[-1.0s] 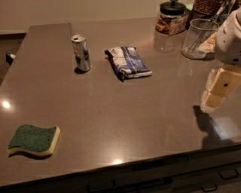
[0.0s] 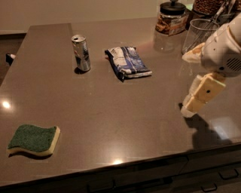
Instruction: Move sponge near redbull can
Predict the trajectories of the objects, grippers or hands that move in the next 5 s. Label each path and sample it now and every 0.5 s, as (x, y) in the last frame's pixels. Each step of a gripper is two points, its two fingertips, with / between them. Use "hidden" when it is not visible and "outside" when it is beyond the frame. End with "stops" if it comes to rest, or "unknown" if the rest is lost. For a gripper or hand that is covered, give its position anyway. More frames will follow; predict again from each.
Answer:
robot gripper: (183, 58)/(185, 115) (173, 65)/(175, 119) (165, 69)/(169, 123) (157, 76)/(162, 133) (149, 83)/(155, 143) (139, 89)/(143, 152) (125, 95)/(121, 158) (110, 100)/(100, 165) (93, 106)/(81, 171) (78, 110)/(66, 174) (66, 111)/(53, 172)

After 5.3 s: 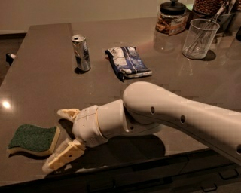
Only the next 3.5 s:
green and yellow sponge: (34, 140) (36, 137) (38, 128) (44, 107) (44, 94) (58, 85) (70, 79) (77, 76)
robot gripper: (58, 112)/(45, 170) (54, 120)/(45, 152) (55, 117)/(47, 139) (60, 100)/(53, 116) (60, 88)/(51, 103) (72, 80)/(63, 93) (82, 75)/(74, 86) (87, 72)/(80, 83)

